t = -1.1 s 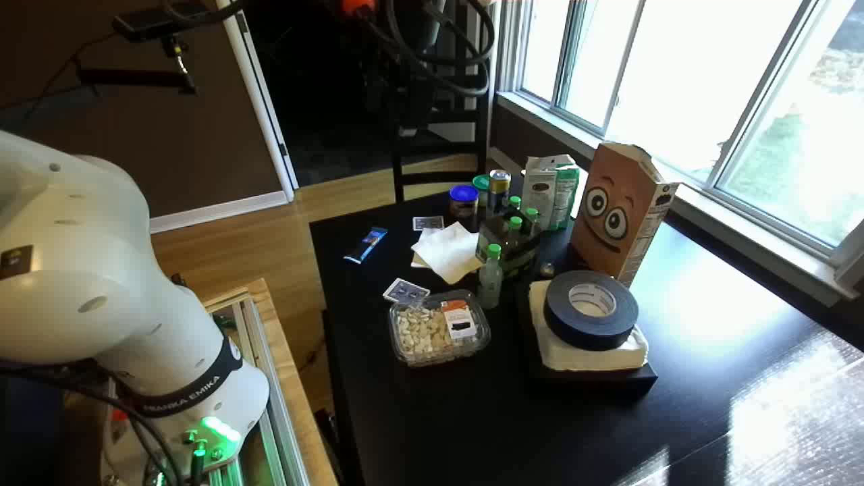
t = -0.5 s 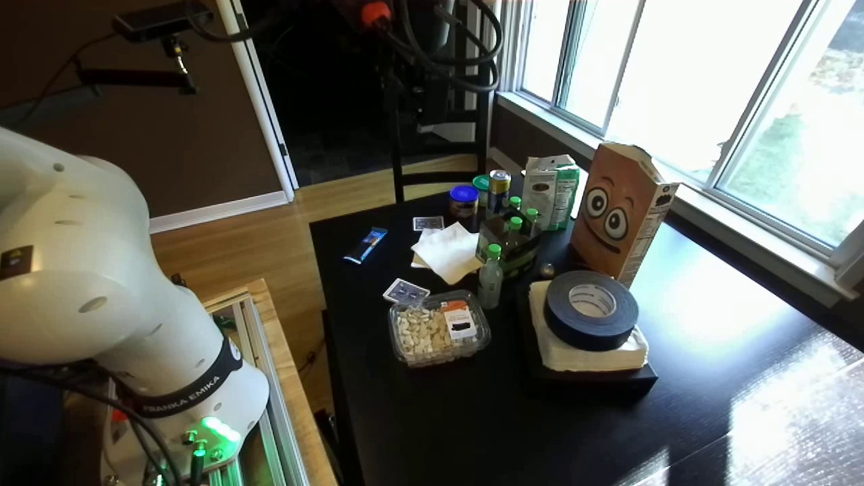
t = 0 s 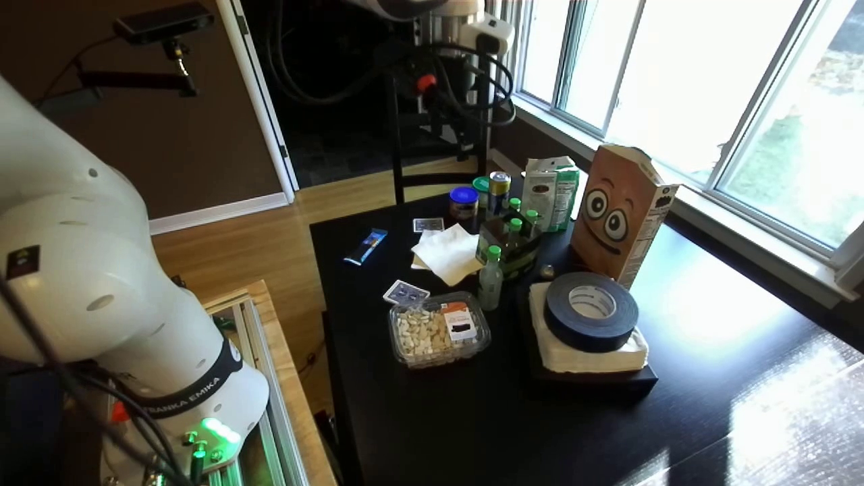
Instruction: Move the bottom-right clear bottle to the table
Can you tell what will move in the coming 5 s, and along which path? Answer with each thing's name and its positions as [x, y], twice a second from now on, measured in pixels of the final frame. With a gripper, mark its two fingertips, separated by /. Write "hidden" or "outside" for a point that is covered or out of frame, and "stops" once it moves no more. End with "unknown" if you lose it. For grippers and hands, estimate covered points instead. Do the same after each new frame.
clear bottle with green cap: [512, 247] [512, 247] [512, 247] [512, 247] [512, 247] [512, 247] [512, 247] [512, 247] [514, 236] [520, 207] [525, 178]
gripper: [465, 158]/[441, 136] [503, 196]/[479, 177] [509, 213]/[484, 194] [523, 238]/[499, 218] [533, 239]/[512, 219] [526, 238]/[506, 219] [519, 237]/[503, 222] [515, 238]/[503, 227] [511, 232]/[504, 225] [518, 181]/[509, 175] [528, 155]/[519, 149]

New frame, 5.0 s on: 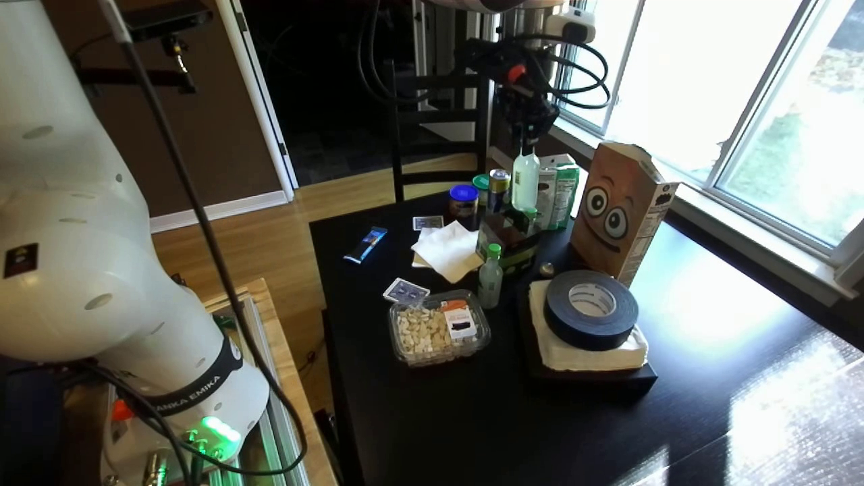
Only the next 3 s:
clear bottle with green cap: [525, 178] [526, 215] [524, 243] [516, 256] [510, 266] stops
gripper: [528, 155]/[519, 149] [534, 196]/[527, 189] [525, 229]/[520, 221] [517, 245]/[512, 237] [509, 250]/[505, 243] [516, 251]/[504, 232] [525, 217]/[508, 193]

